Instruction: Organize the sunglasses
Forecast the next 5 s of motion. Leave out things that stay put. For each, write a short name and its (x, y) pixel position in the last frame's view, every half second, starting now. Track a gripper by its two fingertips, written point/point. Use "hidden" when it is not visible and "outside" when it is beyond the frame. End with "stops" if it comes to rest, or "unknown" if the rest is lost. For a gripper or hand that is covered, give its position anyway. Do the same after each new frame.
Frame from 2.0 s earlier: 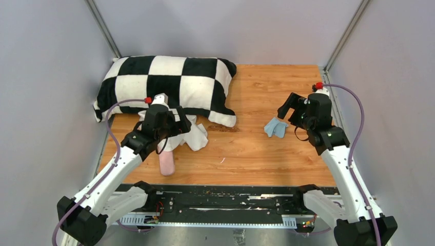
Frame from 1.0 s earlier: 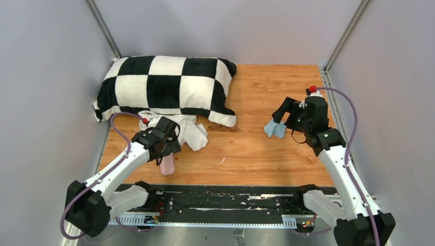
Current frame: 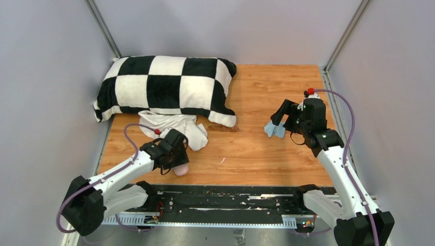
pink glasses case: (179, 160) (217, 160) (238, 152) (239, 152) (239, 152) (239, 151) (241, 151) (242, 148) (241, 142) (239, 135) (237, 132)
robot's left gripper: (174, 165)/(186, 160) (213, 162)/(226, 164) (230, 153)/(249, 158) (204, 128)/(223, 128) (183, 138)/(202, 136) (183, 137)/(202, 134) (181, 136)/(200, 133) (174, 137)/(192, 130) (186, 138)/(204, 134) (218, 134)/(228, 135) (225, 130)/(232, 131)
robot's right gripper: (272, 117)/(288, 123) (272, 120)/(288, 126) (278, 124)/(295, 129) (256, 137)/(274, 138) (234, 158)/(250, 151) (231, 155)/(247, 150) (234, 155)/(247, 152) (237, 156)/(250, 153) (239, 143)/(250, 143) (237, 140)/(240, 141) (237, 137)/(236, 139)

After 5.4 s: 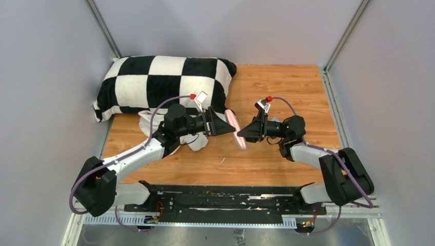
pink glasses case: (235, 130) (234, 127) (234, 124) (232, 119) (231, 115) stops
robot's left gripper: (228, 129)/(235, 128) (233, 126)/(236, 124) (233, 123)/(235, 120) (229, 117)/(229, 112) (228, 115)/(228, 111) stops
robot's right gripper: (237, 133)/(235, 137) (236, 133)/(233, 136) (235, 127)/(232, 133) (235, 117)/(231, 125) (235, 113)/(231, 123) stops

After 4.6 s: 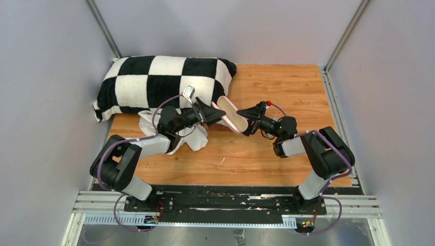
pink glasses case: (230, 115) (230, 115) (230, 115) (228, 121) (228, 124) (229, 129) (231, 142) (232, 151) stops
robot's left gripper: (226, 116)/(226, 113) (225, 117)/(226, 113) (225, 117)/(225, 115) (227, 119)/(226, 119) (225, 122)/(227, 120) (224, 129)/(228, 125) (228, 146)/(234, 142) (228, 151)/(234, 147) stops
robot's right gripper: (236, 112)/(231, 122) (236, 112)/(231, 122) (236, 111)/(231, 122) (237, 110)/(231, 123) (242, 113)/(238, 123) (246, 118)/(256, 119) (243, 147)/(255, 144) (239, 156)/(250, 155) (236, 155)/(246, 155) stops

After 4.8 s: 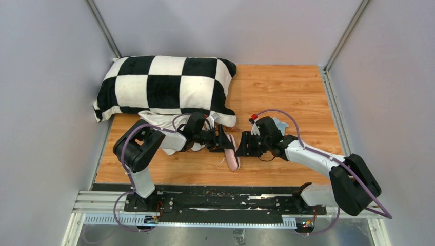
pink glasses case: (232, 152) (232, 152) (232, 153) (233, 153) (234, 154) (235, 154) (235, 154) (237, 154) (245, 152) (255, 132) (252, 118)
robot's left gripper: (228, 151)/(234, 148) (228, 151)/(234, 148) (228, 152)/(235, 149) (228, 152)/(235, 149) (229, 152)/(235, 149) (229, 152)/(235, 150) (229, 152)/(235, 151) (230, 151)/(237, 150) (230, 142)/(238, 142) (215, 126)/(228, 127) (196, 132)/(211, 132)
robot's right gripper: (235, 154)/(243, 155) (235, 154)/(244, 154) (236, 154)/(246, 153) (235, 154)/(245, 153) (238, 153)/(241, 153) (239, 155)/(241, 155) (241, 157)/(242, 157) (243, 157)/(244, 157) (251, 156)/(252, 156) (263, 139)/(264, 140) (257, 121)/(258, 122)

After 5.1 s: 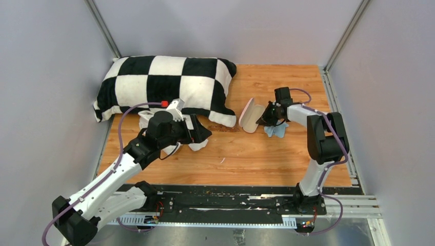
light blue cleaning cloth: (275, 128) (275, 128) (275, 128) (274, 129) (269, 135) (259, 148) (255, 154) stops
robot's left gripper: (195, 133)/(211, 132) (194, 134)/(210, 134) (194, 131)/(211, 132) (194, 132)/(210, 133) (194, 133)/(211, 132) (195, 137)/(211, 135) (218, 155)/(234, 157) (223, 158)/(237, 159) (235, 163)/(245, 163) (241, 165)/(247, 164) (243, 165)/(243, 165)
robot's right gripper: (257, 123)/(258, 123) (259, 115)/(268, 120) (267, 134)/(275, 137) (269, 136)/(271, 136) (259, 147)/(259, 147) (249, 169)/(258, 168) (266, 167)/(271, 169) (263, 163)/(266, 164) (271, 160)/(279, 163) (269, 159)/(275, 161) (265, 162)/(269, 163)

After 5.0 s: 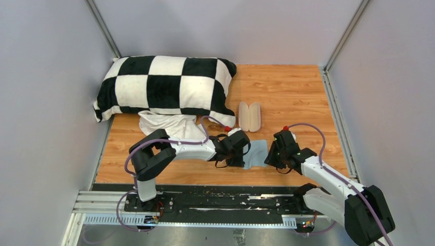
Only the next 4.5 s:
light blue cleaning cloth: (255, 154) (255, 154) (255, 155) (259, 159) (261, 160) (261, 158) (260, 147) (255, 142) (254, 159) (253, 167)
robot's left gripper: (243, 165)/(243, 165) (241, 163)/(241, 163) (239, 148)/(240, 149) (240, 167)/(248, 170) (244, 169)/(248, 170) (248, 169)/(248, 169) (250, 140)/(250, 140) (239, 158)/(239, 158) (240, 176)/(240, 176) (228, 174)/(236, 177)
robot's right gripper: (265, 162)/(269, 163) (264, 163)/(264, 163) (267, 163)/(267, 163) (270, 171)/(277, 173) (271, 171)/(277, 173) (270, 170)/(271, 170) (268, 142)/(268, 142) (265, 157)/(265, 157) (266, 174)/(266, 174) (267, 172)/(273, 173)

